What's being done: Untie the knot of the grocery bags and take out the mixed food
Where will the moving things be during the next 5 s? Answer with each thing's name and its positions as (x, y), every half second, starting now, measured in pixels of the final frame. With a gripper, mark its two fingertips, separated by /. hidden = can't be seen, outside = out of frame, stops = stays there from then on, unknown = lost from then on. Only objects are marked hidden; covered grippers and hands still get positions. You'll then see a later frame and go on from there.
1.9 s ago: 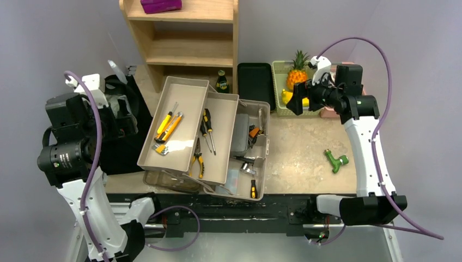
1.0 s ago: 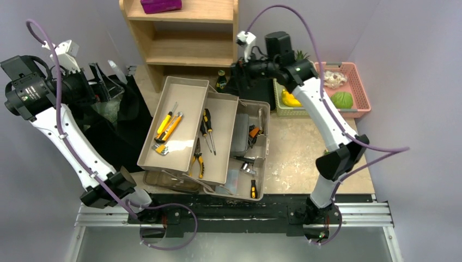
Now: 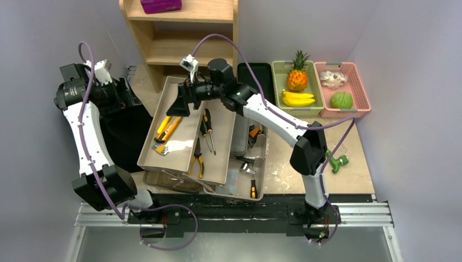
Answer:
black fabric tote bag: (114, 124) (110, 126) (111, 123) (112, 122) (114, 122) (114, 122) (114, 122) (114, 122) (107, 123) (95, 118) (82, 95)
knotted clear plastic bag of produce: hidden hidden hidden (114, 111) (112, 108) (113, 107) (113, 106) (114, 106) (112, 101) (100, 85) (95, 63)
robot's left gripper: (122, 109)/(141, 102) (141, 99)/(141, 99) (149, 80)/(149, 80) (151, 81)/(151, 81) (97, 68)/(118, 64) (59, 114)/(86, 116) (70, 116)/(90, 127) (81, 123)/(81, 123) (44, 81)/(44, 81) outside outside
robot's right gripper: (169, 113)/(176, 103) (168, 109)/(176, 99) (140, 119)/(147, 110) (133, 102)/(139, 98) (136, 98)/(136, 98) (139, 99)/(139, 99) (139, 100)/(139, 100) (140, 100)/(140, 100) (124, 87)/(124, 87) (120, 64)/(120, 64) (133, 31)/(133, 31)

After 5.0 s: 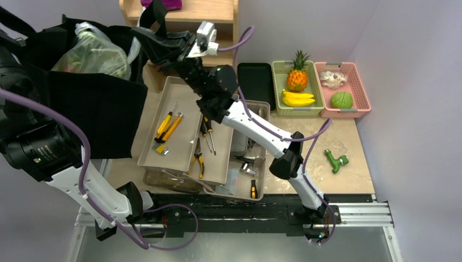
black fabric tote bag: (81, 93) (188, 76) (252, 95) (273, 116) (294, 136) (296, 143) (274, 141) (246, 139) (225, 132) (202, 126) (197, 124)
knotted clear plastic bag of produce: (95, 61) (184, 35) (240, 59) (266, 85) (291, 111) (293, 122) (271, 122) (244, 122) (220, 116) (195, 109) (193, 105)
open beige cantilever toolbox: (204, 139) (204, 139) (204, 139) (204, 139) (204, 139) (204, 139) (194, 139) (171, 136) (151, 131) (135, 126) (134, 126)
robot's left gripper: outside outside (189, 3)/(189, 3) (280, 41)/(280, 41) (294, 91)/(294, 91) (257, 108)/(257, 108) (210, 109)/(210, 109) (174, 104)/(174, 104) (146, 101)/(146, 101) (116, 101)/(116, 101) (128, 94)/(128, 94)
robot's right gripper: (136, 28)/(136, 28) outside outside outside (353, 58)/(353, 58) (309, 81)/(309, 81) (259, 78)/(259, 78) (219, 81)/(219, 81) (184, 76)/(184, 76) (147, 66)/(147, 66) (145, 56)/(145, 56)

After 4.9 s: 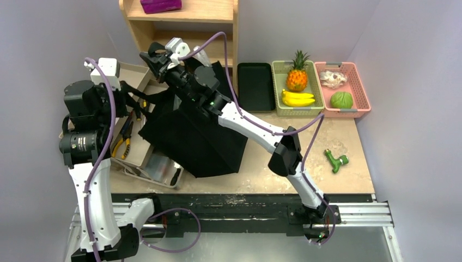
black fabric tote bag: (195, 123) (214, 128) (226, 130) (228, 130) (228, 130) (228, 130) (227, 130) stops
knotted clear plastic bag of produce: (189, 106) (216, 104) (223, 113) (224, 114) (224, 115) (224, 117) (223, 119) (223, 116) (215, 102) (215, 105) (218, 116)
robot's left gripper: (123, 96)/(123, 96) (172, 82)/(172, 82) (174, 127)/(174, 128) (190, 61)/(202, 88) (252, 88)/(257, 106) (237, 102)/(241, 118) (236, 108)/(238, 113) (229, 104)/(229, 104) (223, 67)/(223, 67) (223, 123)/(223, 123) (225, 107)/(230, 126)
robot's right gripper: (141, 53)/(141, 53) (227, 60)/(227, 60) (259, 127)/(259, 127) (273, 111)/(273, 111) (284, 106)/(284, 106) (284, 106)/(284, 106) (283, 107)/(283, 107) (281, 108)/(281, 108) (271, 111)/(277, 108) (265, 112)/(265, 112) (262, 115)/(263, 114)

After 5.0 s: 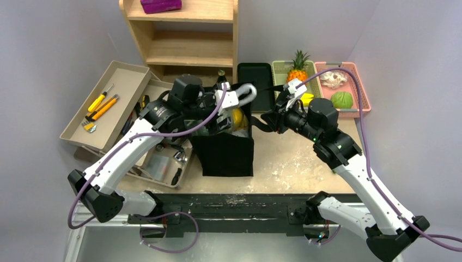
black fabric tote bag: (224, 132) (223, 132) (222, 132) (222, 132) (235, 131) (275, 134) (320, 140) (332, 142) (333, 142) (335, 142) (347, 143)
knotted clear plastic bag of produce: (219, 117) (216, 118) (215, 119) (215, 119) (206, 78) (201, 78) (202, 83) (206, 94) (204, 104) (195, 103) (204, 111)
robot's left gripper: (225, 106)/(231, 125) (229, 81)/(238, 101) (225, 100)/(235, 118) (231, 111)/(231, 112) (212, 57)/(212, 58) (200, 46)/(200, 47) (205, 52)/(206, 52) (213, 66)/(213, 66) (209, 77)/(209, 77) (190, 69)/(190, 69) (207, 85)/(207, 85)
robot's right gripper: (262, 115)/(263, 114) (258, 117)/(262, 115) (256, 116)/(262, 113) (259, 111)/(259, 111) (283, 87)/(283, 87) (328, 88)/(328, 88) (376, 97)/(379, 97) (302, 110)/(327, 96) (259, 131)/(267, 117) (283, 165)/(285, 150) (315, 171)/(317, 156)

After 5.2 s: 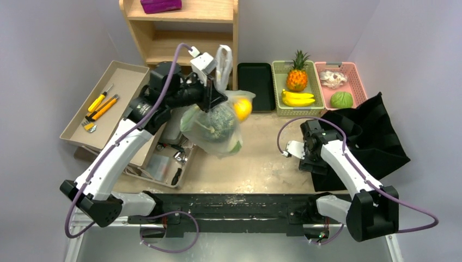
knotted clear plastic bag of produce: (216, 119) (237, 135) (240, 143) (240, 143) (235, 144) (231, 145) (234, 144) (241, 143) (249, 143) (258, 144) (259, 148)
robot's left gripper: (227, 97)/(227, 97) (256, 117)/(256, 117) (256, 125)/(256, 125) (243, 145)/(237, 167) (232, 154)/(230, 165) (208, 142)/(209, 153) (215, 137)/(216, 147) (222, 139)/(222, 141) (203, 135)/(203, 135) (231, 124)/(231, 140) (241, 127)/(242, 143)
robot's right gripper: (324, 171)/(326, 156) (300, 149)/(308, 134) (283, 138)/(293, 125) (274, 143)/(281, 129) (244, 152)/(246, 137) (247, 147)/(247, 147) (249, 146)/(249, 146) (249, 146)/(249, 146) (272, 147)/(272, 147) (271, 151)/(271, 151) (267, 156)/(271, 144)

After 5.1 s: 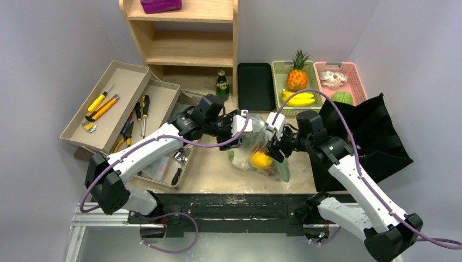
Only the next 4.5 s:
knotted clear plastic bag of produce: (258, 148) (263, 146) (264, 143) (256, 147) (247, 150) (245, 164) (242, 159) (240, 154) (239, 152) (236, 146)
robot's left gripper: (239, 130)/(240, 146) (235, 138)/(236, 152) (233, 135)/(235, 150) (228, 131)/(231, 146) (202, 111)/(210, 124) (214, 127)/(217, 141) (228, 128)/(230, 146) (230, 145)/(230, 145) (213, 148)/(213, 148) (204, 130)/(204, 130)
robot's right gripper: (265, 152)/(271, 140) (277, 126)/(286, 123) (279, 124)/(287, 123) (273, 131)/(274, 131) (245, 120)/(245, 120) (249, 150)/(249, 150) (241, 139)/(241, 139) (242, 140)/(242, 140) (260, 131)/(260, 131) (264, 121)/(264, 121)

